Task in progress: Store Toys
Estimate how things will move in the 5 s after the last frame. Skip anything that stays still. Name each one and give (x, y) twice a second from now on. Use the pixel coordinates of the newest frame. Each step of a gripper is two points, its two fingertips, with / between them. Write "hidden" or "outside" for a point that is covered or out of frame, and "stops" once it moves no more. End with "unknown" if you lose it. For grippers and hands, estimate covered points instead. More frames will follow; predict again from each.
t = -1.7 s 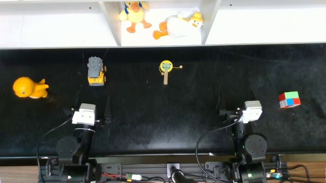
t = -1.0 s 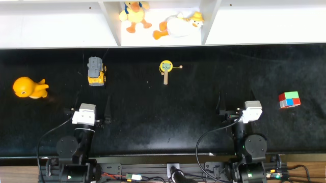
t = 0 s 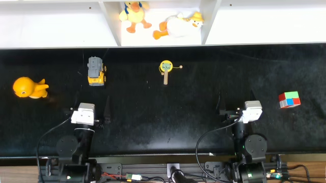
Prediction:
orange dinosaur toy: (30, 88) (30, 88) (30, 88) (30, 88) (30, 88) (30, 88) (29, 87) (23, 82) (21, 63) (31, 49) (31, 39)
robot's left gripper: (80, 92)/(108, 97) (70, 90)/(97, 97) (48, 100)/(75, 104) (22, 106)/(51, 105) (6, 103)/(33, 100) (9, 95)/(36, 93) (18, 91)/(28, 90) (14, 86)/(16, 85) (9, 67)/(11, 66) (30, 52)/(32, 52) (22, 45)/(25, 45)

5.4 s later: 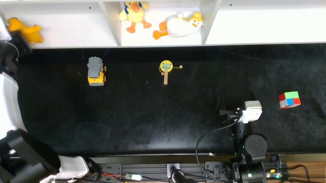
robot's left gripper: (17, 34)/(19, 33) (22, 34)/(24, 34) (17, 37)/(19, 37) (14, 33)/(16, 33) (19, 29)/(21, 28) (21, 27)/(23, 27) (12, 30)/(32, 24) (10, 32)/(36, 24) (12, 36)/(38, 28) (15, 56)/(43, 47) (72, 82)/(98, 77)

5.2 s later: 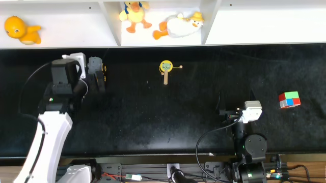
grey and yellow toy truck: (96, 72) (96, 72) (95, 71) (88, 73) (87, 63) (90, 44) (91, 34) stops
robot's left gripper: (76, 78)/(102, 74) (83, 77)/(106, 73) (89, 73)/(99, 72) (84, 83)/(95, 81) (77, 63)/(89, 61) (84, 35)/(95, 34) (76, 40)/(101, 36) (60, 82)/(89, 76) (78, 89)/(107, 95) (83, 92)/(111, 97) (86, 92)/(113, 97)

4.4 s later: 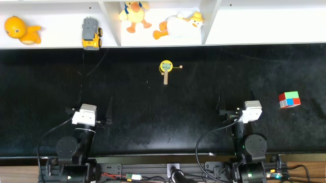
robot's right gripper: (222, 92)/(251, 90) (222, 92)/(251, 90) (222, 92)/(251, 90) (216, 93)/(244, 96) (191, 85)/(217, 90) (160, 80)/(185, 82) (160, 92)/(184, 93) (156, 80)/(179, 80) (156, 83)/(179, 81) (161, 81)/(175, 80) (166, 80)/(168, 80)

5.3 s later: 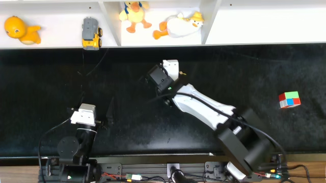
yellow rattle drum: (169, 72) (211, 74) (244, 69) (241, 31) (225, 22) (224, 21) (228, 20) (228, 21) stops
robot's right gripper: (172, 85)/(175, 85) (211, 98)/(213, 99) (247, 83)/(250, 83) (245, 42)/(247, 42) (222, 33)/(224, 32) (222, 34)/(224, 34) (230, 32)/(232, 32) (230, 33)/(233, 32) (220, 37)/(244, 33) (241, 62)/(267, 62) (257, 92)/(287, 95)

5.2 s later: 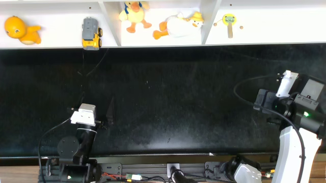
multicoloured puzzle cube: hidden hidden (289, 100) (289, 100) (289, 100) (289, 100) (288, 101) (289, 88) (291, 61) (290, 30) (283, 28)
robot's right gripper: (260, 99)/(290, 104) (260, 94)/(291, 96) (295, 118)/outside (287, 113)/(314, 107) (283, 103)/(309, 98) (278, 104)/(302, 100) (284, 104)/(299, 102) (286, 100)/(299, 99) (289, 62)/(303, 58) (287, 32)/(300, 28) (274, 31)/(299, 28)

